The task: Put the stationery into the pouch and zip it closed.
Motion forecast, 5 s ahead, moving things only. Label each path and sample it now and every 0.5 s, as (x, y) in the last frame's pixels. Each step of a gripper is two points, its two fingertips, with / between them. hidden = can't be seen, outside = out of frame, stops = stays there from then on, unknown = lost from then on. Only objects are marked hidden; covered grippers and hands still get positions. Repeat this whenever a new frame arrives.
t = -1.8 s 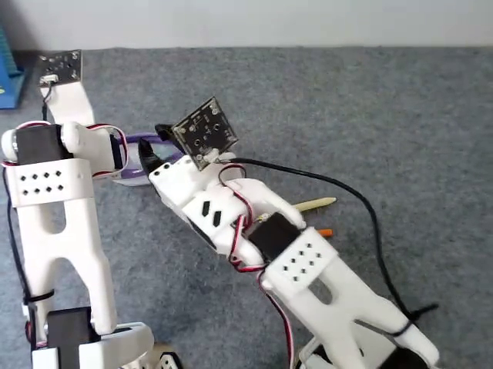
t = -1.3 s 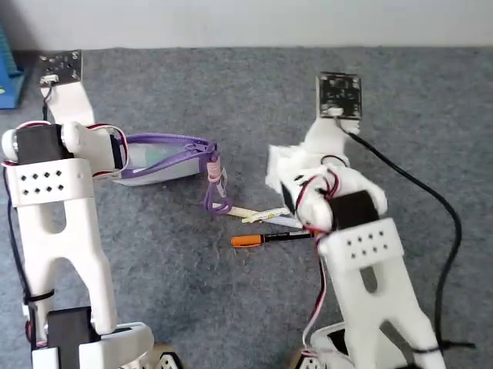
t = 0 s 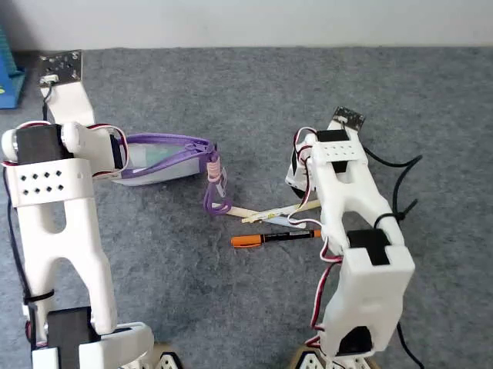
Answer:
pale yellow pen: (289, 210) (297, 218) (291, 195) (233, 159) (155, 111) (137, 120) (154, 163) (151, 164) (139, 170) stops
right gripper: (301, 197)/(329, 207) (312, 198)/(321, 203) (301, 160)/(312, 163) (227, 111)/(243, 106) (131, 71)/(147, 56) (117, 90)/(132, 76) (169, 108)/(185, 94) (210, 126)/(216, 121) (162, 151)/(166, 146) (276, 184)/(289, 182) (277, 229)/(301, 219)

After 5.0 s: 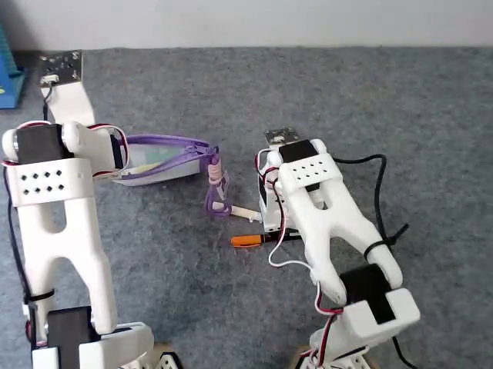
orange and black marker: (282, 237) (282, 237) (292, 244) (302, 252) (273, 216) (220, 153) (177, 121) (142, 111) (125, 97) (118, 90) (141, 109)
green and white glue stick: (154, 156) (154, 156) (154, 156) (154, 156) (154, 156) (154, 156) hidden hidden hidden hidden (158, 168)
right gripper: (277, 229)/(301, 219) (283, 230)/(317, 224) (296, 226)/(321, 225) (310, 223)/(324, 225) (278, 186)/(291, 187) (216, 126)/(233, 123) (164, 98)/(182, 90) (119, 91)/(134, 78) (98, 76)/(112, 63) (90, 67)/(104, 54) (116, 79)/(131, 69)

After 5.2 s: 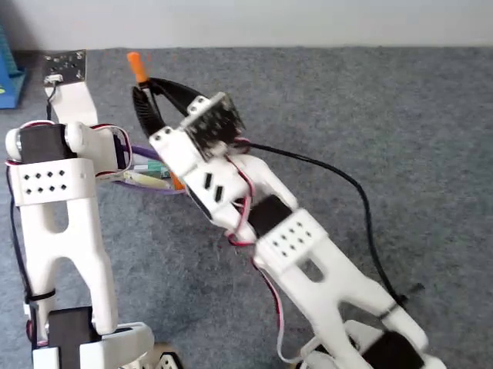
translucent purple zipper pouch: (162, 169) (159, 166) (157, 163) (156, 162) (156, 162) (145, 162) (135, 163) stops
pale yellow pen: (139, 178) (136, 176) (132, 174) (131, 173) (133, 172) (120, 173) (110, 175) stops
orange and black marker: (157, 121) (164, 137) (171, 152) (171, 158) hidden hidden hidden hidden hidden hidden hidden
green and white glue stick: (158, 168) (157, 165) (157, 161) (156, 160) (156, 160) (151, 159) (144, 160) stops
left gripper: (116, 148)/(119, 154) (115, 148)/(118, 154) (114, 148)/(117, 154) (113, 148)/(116, 154) (113, 148)/(116, 154) (101, 149)/(104, 155) (92, 151)/(95, 156) stops
right gripper: (135, 88)/(149, 78) (147, 115)/(163, 104) (159, 141)/(176, 130) (159, 163)/(178, 144) (203, 154)/(213, 144) (258, 181)/(267, 177) (258, 215)/(275, 206) (245, 215)/(266, 204) (238, 217)/(259, 205) (242, 209)/(254, 199) (247, 204)/(256, 195)

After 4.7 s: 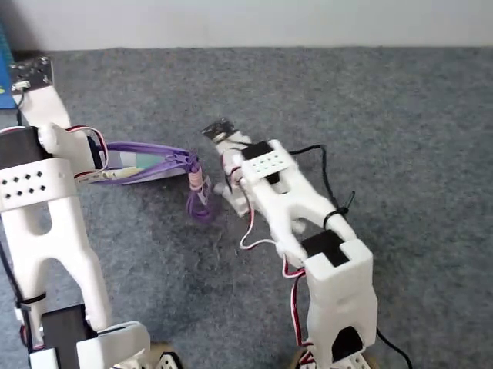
pale yellow pen: (110, 175) (110, 175) (110, 175) (110, 175) (110, 175) (110, 175) (112, 175) (113, 175) (113, 175) (123, 169) (129, 165)
pastel peach and blue pen: (260, 208) (267, 211) (274, 215) (256, 205) (200, 172) (141, 122) (120, 112) (135, 145) (138, 168) (135, 169) (135, 166)
right gripper: (243, 206)/(253, 197) (249, 202)/(258, 194) (254, 198)/(264, 191) (233, 178)/(246, 172) (174, 134)/(191, 126) (114, 76)/(134, 68) (96, 72)/(116, 64) (121, 127)/(142, 116) (130, 173)/(151, 149) (164, 162)/(183, 143) (200, 184)/(223, 170)

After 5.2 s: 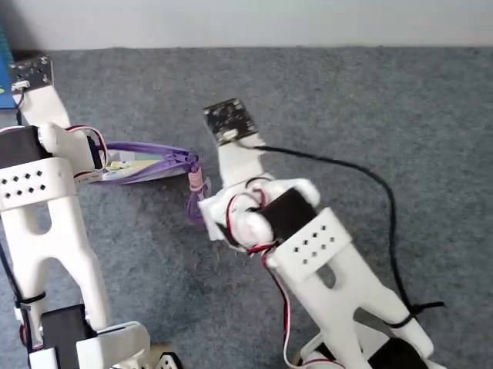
translucent purple zipper pouch: (135, 163) (135, 163) (135, 163) (157, 160) (232, 164) (272, 169) (279, 162) (293, 156) (302, 148) (302, 134) (294, 132)
pale yellow pen: (129, 165) (129, 165) (129, 165) (153, 165) hidden (283, 171) (302, 161) hidden hidden hidden hidden
pastel peach and blue pen: (135, 166) (135, 166) (135, 166) (159, 163) hidden (297, 173) (310, 163) hidden hidden hidden hidden
green and white glue stick: (143, 158) (143, 158) (143, 158) (156, 153) hidden (260, 144) (260, 147) hidden hidden hidden hidden
left gripper: (92, 151)/(95, 156) (92, 151)/(95, 156) (92, 151)/(95, 156) (119, 147)/(122, 152) (218, 147)/(220, 155) (258, 153)/(258, 159) (246, 189)/(247, 194) (251, 183)/(268, 196) (250, 161)/(283, 188) (264, 153)/(283, 170) (268, 159)/(274, 164)
right gripper: (208, 209)/(233, 192) (178, 183)/(209, 168) (178, 176)/(199, 167) (197, 185)/(216, 176) (225, 206)/(246, 199) (257, 206)/(278, 203) (277, 188)/(299, 183) (285, 180)/(307, 173) (288, 178)/(311, 171) (293, 173)/(314, 166) (310, 143)/(331, 135)

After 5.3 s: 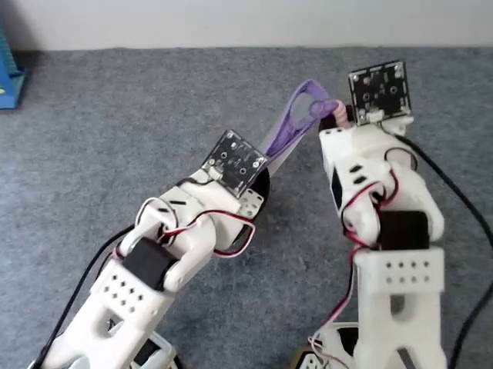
translucent purple zipper pouch: (287, 136) (277, 150) (285, 141) (290, 175) (295, 209) (298, 230) stops
pale yellow pen: hidden hidden (289, 153) (292, 174) (294, 196) (296, 208) stops
pastel peach and blue pen: hidden hidden (300, 151) (304, 169) (308, 188) (310, 198) stops
green and white glue stick: hidden hidden (240, 178) (239, 192) (238, 207) (237, 216) stops
left gripper: (261, 164)/(267, 168) (242, 183)/(253, 190) (218, 185)/(252, 201) (170, 190)/(208, 196) (122, 194)/(164, 192) (97, 197)/(127, 194) (118, 203)/(126, 204) (143, 216)/(148, 217) (148, 231)/(153, 232) (153, 246)/(158, 248) (154, 249)/(159, 251)
right gripper: (324, 116)/(346, 108) (341, 99)/(359, 94) (365, 85)/(383, 81) (366, 127)/(388, 125) (368, 168)/(392, 169) (363, 203)/(389, 204) (348, 224)/(367, 223) (338, 236)/(347, 235) (334, 249)/(342, 247) (330, 261)/(338, 260) (330, 264)/(337, 262)

